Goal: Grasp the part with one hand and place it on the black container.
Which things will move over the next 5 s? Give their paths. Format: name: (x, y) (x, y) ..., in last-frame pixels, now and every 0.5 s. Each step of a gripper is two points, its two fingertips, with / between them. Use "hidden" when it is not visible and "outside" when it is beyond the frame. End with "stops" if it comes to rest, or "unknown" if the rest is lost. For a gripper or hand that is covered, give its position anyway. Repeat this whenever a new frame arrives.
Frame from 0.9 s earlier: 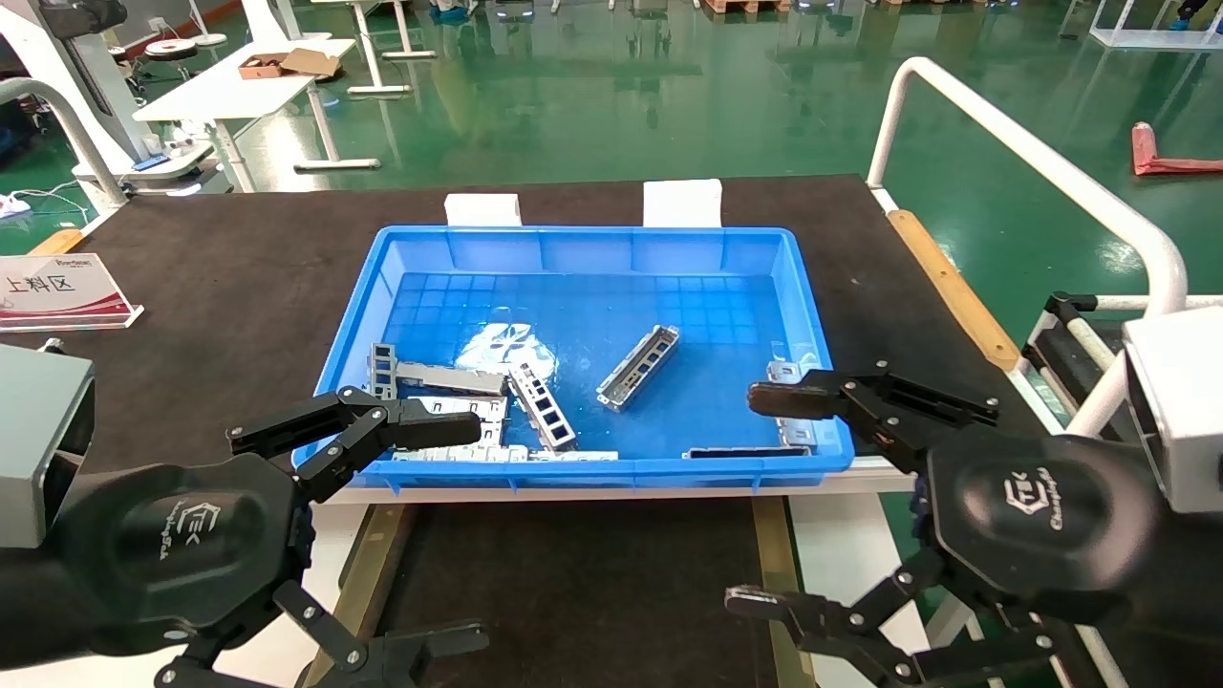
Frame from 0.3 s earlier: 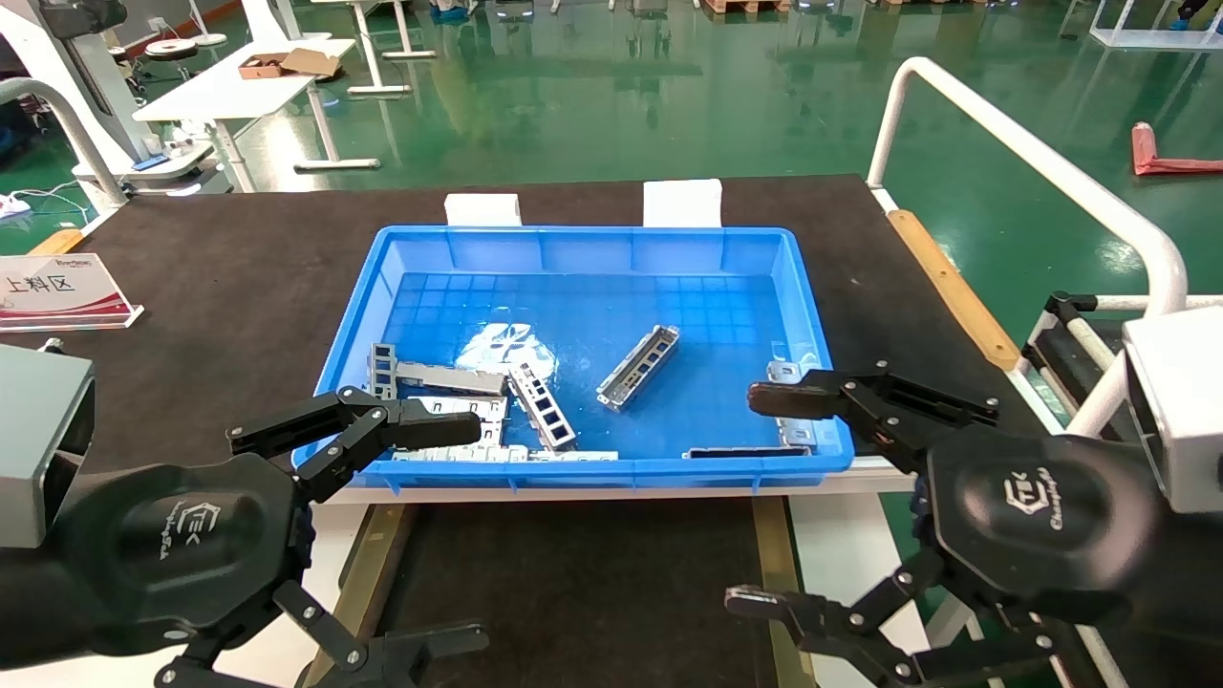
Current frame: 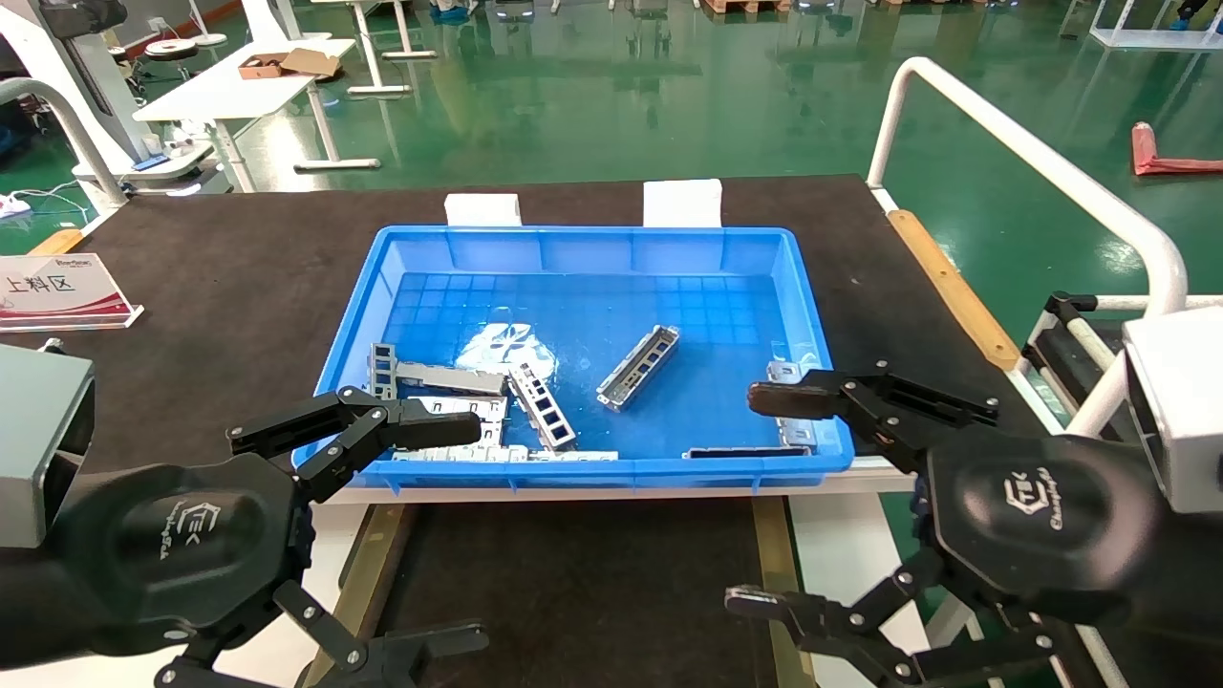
robot's left gripper: (455, 622)/(454, 451) (455, 622)/(454, 451) (462, 590)/(455, 429) (520, 518)/(495, 395) (589, 423)/(548, 344) (622, 383)/(577, 325) (637, 378)/(591, 331) (636, 389)/(589, 345) (636, 397)/(592, 359) (633, 392)/(605, 369) (639, 366)/(626, 355)
robot's right gripper: (744, 589)/(748, 386) (744, 589)/(748, 386) (744, 589)/(748, 386) (744, 589)/(748, 386) (744, 589)/(748, 386) (744, 589)/(748, 386) (744, 589)/(748, 386) (744, 589)/(748, 386) (734, 574)/(739, 395) (714, 532)/(719, 422) (705, 489)/(707, 456)

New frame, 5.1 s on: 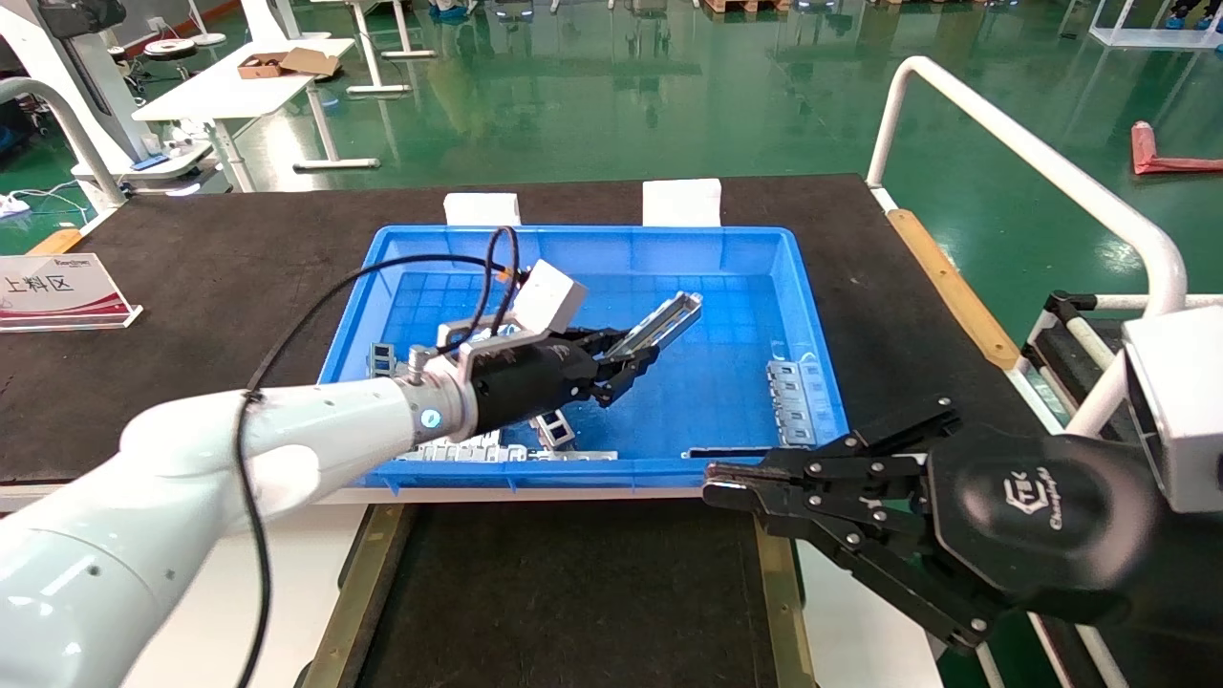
silver slotted metal part: (650, 334) (659, 331) (661, 436) (653, 592) (621, 626) (620, 580) (614, 566) (613, 562) (617, 569) stops
robot's left gripper: (642, 358)/(629, 348) (642, 359)/(630, 346) (632, 466)/(623, 447) (628, 622)/(616, 603) (615, 654)/(600, 645) (624, 601)/(609, 600) (623, 583)/(609, 585) (617, 583)/(603, 586) (615, 588)/(600, 592) (619, 587)/(588, 590) (618, 608)/(567, 597)
robot's right gripper: (705, 485)/(706, 460) (705, 477)/(705, 467) (705, 477)/(705, 467) (705, 477)/(705, 467) (705, 477)/(705, 467) (705, 477)/(705, 467) (705, 477)/(705, 467) (705, 477)/(705, 467) (705, 482)/(706, 463) (709, 514)/(713, 435) (727, 562)/(733, 402)

